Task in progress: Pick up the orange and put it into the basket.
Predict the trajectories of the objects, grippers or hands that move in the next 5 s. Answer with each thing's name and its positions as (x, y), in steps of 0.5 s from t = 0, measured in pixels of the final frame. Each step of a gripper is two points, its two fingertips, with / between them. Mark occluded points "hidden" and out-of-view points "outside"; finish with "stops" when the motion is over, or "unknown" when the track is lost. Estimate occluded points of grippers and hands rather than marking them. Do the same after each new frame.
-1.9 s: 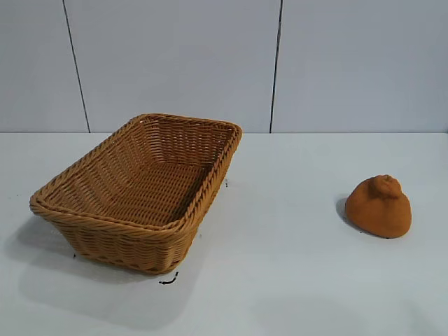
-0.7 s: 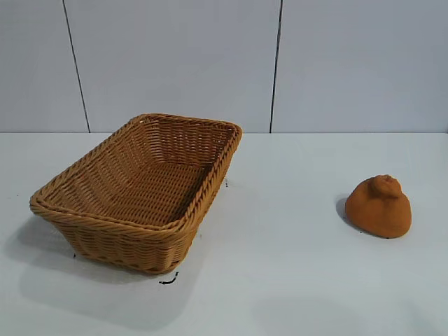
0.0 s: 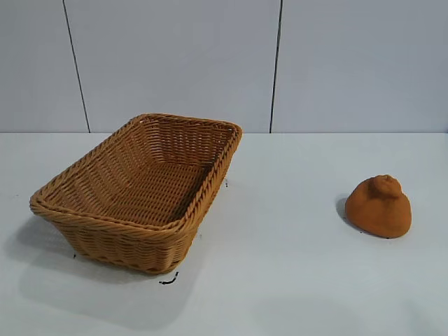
brown wicker basket: (137, 192) (137, 192) (137, 192) (137, 192) (137, 192) (137, 192) (137, 192) (137, 192) (137, 192) (143, 191) (162, 146)
left gripper: outside outside outside outside (115, 125)/(31, 190) (117, 161)/(48, 226) (120, 197)/(64, 262) (121, 219)/(78, 277) (113, 228)/(88, 273) (102, 241)/(97, 257) (87, 174)/(80, 184)

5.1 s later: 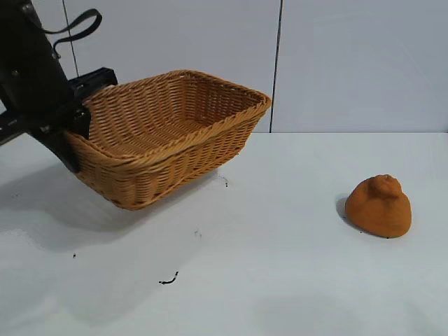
brown wicker basket: (165, 138) (175, 149) (185, 173) (188, 196) (188, 200) stops
left gripper: (84, 161)/(77, 171) (80, 153)/(68, 149) (95, 175)/(80, 170) (103, 196)/(88, 190) (95, 190)/(76, 184) (59, 157)/(42, 153) (23, 125)/(8, 123) (0, 114)/(0, 113) outside outside outside

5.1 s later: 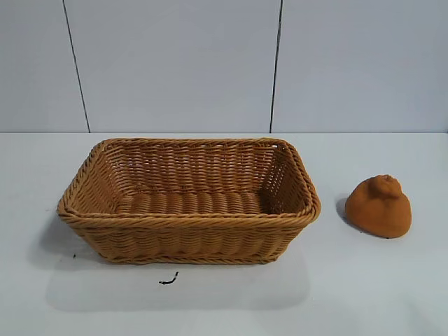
orange with knobby top: (379, 207) (379, 207) (379, 207) (379, 207) (379, 207) (379, 207) (379, 206) (381, 191) (390, 102) (318, 93) (199, 139)
right gripper: outside outside outside outside outside (383, 142)/(445, 148) (364, 198)/(422, 205) (387, 193)/(404, 186) (395, 101)/(414, 95) (324, 91)/(343, 83) (204, 139)/(221, 132)

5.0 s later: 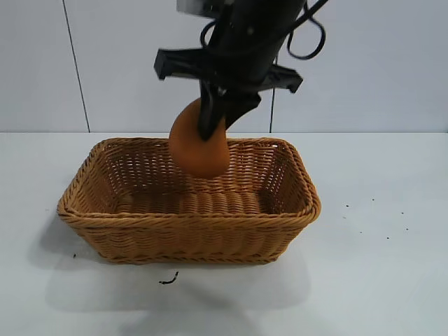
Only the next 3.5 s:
orange with knobby top: (199, 139) (201, 199) stops
right gripper: (204, 139)/(221, 132) (202, 195)/(224, 187) (187, 143)/(246, 134) (272, 116)/(332, 107) (353, 104)/(416, 104) (375, 106)/(440, 107) outside outside

